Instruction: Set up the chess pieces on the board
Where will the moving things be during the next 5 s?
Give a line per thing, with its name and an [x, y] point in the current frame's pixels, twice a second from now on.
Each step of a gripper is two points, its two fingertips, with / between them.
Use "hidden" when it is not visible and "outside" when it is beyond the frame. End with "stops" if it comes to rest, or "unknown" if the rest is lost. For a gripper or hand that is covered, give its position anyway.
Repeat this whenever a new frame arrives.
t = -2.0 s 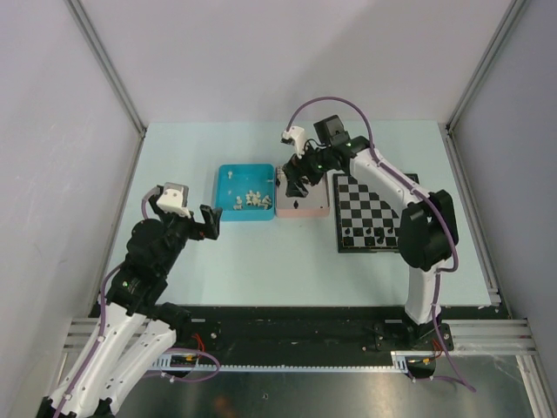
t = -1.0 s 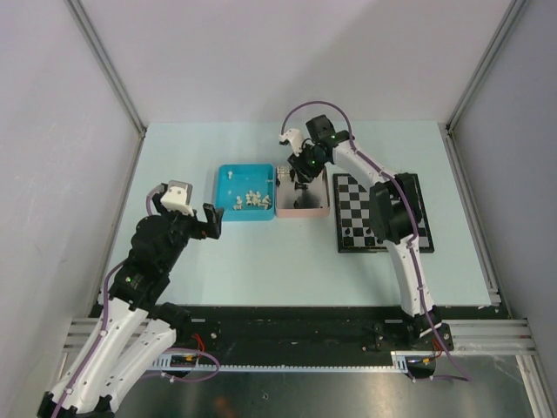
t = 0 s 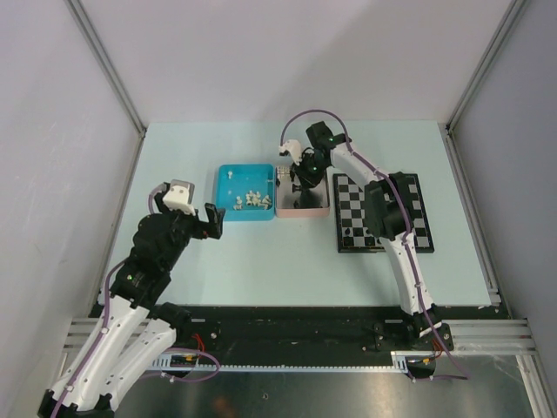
black chess piece: [298, 187] [297, 189] [295, 185] [292, 188] [288, 192] [287, 192] [284, 193] [281, 202] [283, 202] [284, 203] [301, 191]
robot's left gripper: [192, 202]/[223, 208] [211, 206]/[240, 213] [252, 204]/[270, 201] [273, 194]/[285, 189] [278, 195]/[285, 192] [281, 194]/[284, 192] [280, 192]/[282, 192] [275, 199]/[277, 203] [279, 199]/[281, 203] [279, 197]/[281, 201] [268, 191]/[281, 214]
robot's right gripper: [303, 189]/[304, 188] [304, 192]/[305, 190] [301, 187]/[302, 186] [291, 193]/[292, 192] [290, 195]/[291, 193] [289, 196]/[290, 195] [293, 196]/[297, 183] [305, 197]/[305, 182] [289, 200]/[285, 195] [284, 201]/[284, 201] [296, 195]/[296, 195]

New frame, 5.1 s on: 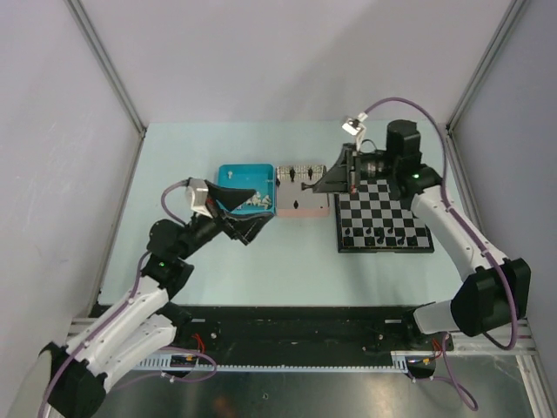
black chess piece: [307, 186] [378, 202] [393, 223] [391, 230] stops
robot's left gripper: [256, 191]/[272, 211] [223, 206]/[249, 220] [219, 211]/[246, 224] [218, 210]/[245, 223] [217, 210]/[245, 223] [217, 210]/[245, 223] [217, 210]/[245, 223] [217, 210]/[245, 223] [216, 210]/[243, 223] [225, 214]/[251, 223] [240, 216]/[265, 223]
robot's right gripper: [313, 188]/[313, 188] [383, 203]/[383, 203] [398, 223]/[399, 223] [396, 232]/[397, 231] [395, 234]/[395, 233] [395, 237]/[395, 237] [394, 239]/[395, 238] [391, 241]/[398, 235] [390, 228]/[398, 220] [361, 199]/[371, 190] [346, 206]/[351, 198]

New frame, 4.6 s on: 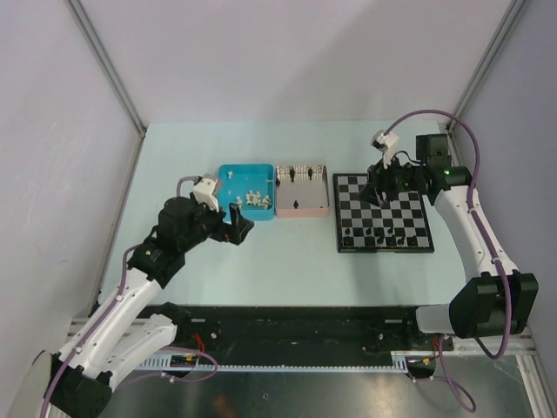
black chess pawn: [296, 205] [296, 205] hidden hidden [296, 205] [296, 205] [294, 217] [291, 238] [290, 243] [290, 243] hidden
pink metal tray: [302, 192] [302, 192] [302, 192] [302, 192] [302, 192] [302, 192] [301, 203] [298, 224] [298, 229] stops
robot's left gripper: [227, 214]/[252, 222] [242, 217]/[267, 224] [226, 207]/[254, 218] [207, 210]/[237, 221] [204, 210]/[234, 221] [204, 210]/[234, 221] [204, 210]/[234, 221] [204, 210]/[234, 221] [226, 215]/[252, 224] [280, 230]/[297, 234] [285, 241]/[296, 244]
robot's right gripper: [357, 197]/[365, 188] [344, 209]/[349, 200] [311, 242]/[309, 214] [305, 243]/[302, 215] [301, 224]/[301, 204] [302, 214]/[302, 207] [302, 216]/[302, 216] [299, 250]/[299, 250] [305, 235]/[307, 220] [336, 205]/[343, 193] [337, 203]/[345, 191]

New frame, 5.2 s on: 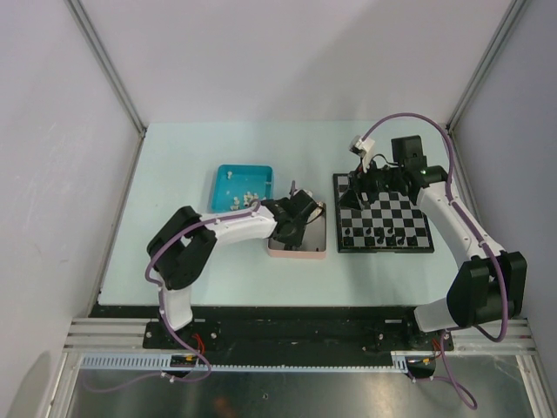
robot's left gripper: [288, 240]/[297, 243] [291, 239]/[291, 239] [295, 223]/[295, 223] [340, 221]/[341, 222] [381, 215]/[381, 215] [379, 209]/[379, 209] [397, 213]/[398, 213] [404, 220]/[405, 220] [404, 219]/[405, 219] [375, 211]/[376, 211] [369, 206]/[369, 207]
robot's right gripper: [337, 203]/[345, 191] [337, 203]/[345, 191] [339, 202]/[346, 191] [366, 188]/[377, 179] [398, 179]/[413, 173] [408, 180]/[424, 174] [419, 182]/[436, 177] [419, 182]/[436, 178] [419, 182]/[436, 178] [418, 183]/[434, 179] [416, 184]/[432, 180]

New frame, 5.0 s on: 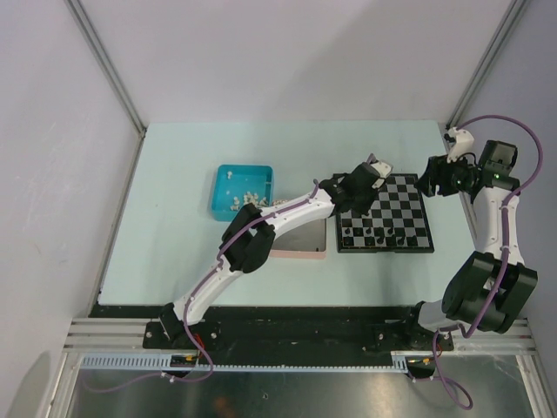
black chess pawn: [366, 212] [366, 212] [366, 212] [366, 212] [366, 212] [378, 211] [396, 215] [398, 225] [400, 230] stops
robot's left gripper: [368, 207]/[369, 207] [365, 207]/[370, 210] [338, 176]/[358, 187] [239, 195]/[266, 205] [226, 206]/[254, 216] [224, 204]/[252, 215] stops
robot's right gripper: [416, 184]/[432, 180] [409, 186]/[424, 181] [382, 193]/[394, 186] [363, 205]/[370, 200] [364, 211]/[368, 209] [368, 212]/[369, 211] [407, 215]/[407, 214] [400, 226]/[401, 226] [400, 228]/[401, 227] [398, 228]/[401, 228] [402, 226]/[407, 224]

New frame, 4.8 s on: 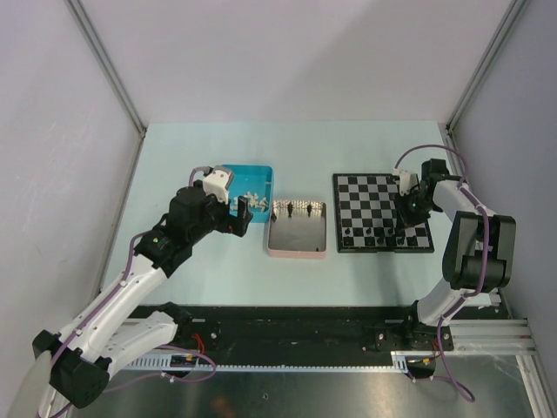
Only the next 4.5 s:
robot's left gripper: [223, 203]/[251, 214] [218, 201]/[247, 210] [203, 199]/[234, 207] [196, 200]/[227, 208] [192, 203]/[223, 211] [195, 209]/[225, 217] [218, 217]/[245, 225] [236, 227]/[261, 233] [215, 215]/[243, 222] [204, 215]/[234, 222]
robot's right gripper: [398, 229]/[402, 227] [408, 209]/[421, 205] [399, 182]/[422, 174] [389, 164]/[417, 162] [396, 160]/[426, 160] [383, 171]/[409, 170] [354, 197]/[368, 179] [338, 218]/[347, 198] [295, 231]/[296, 206] [281, 218]/[284, 208]

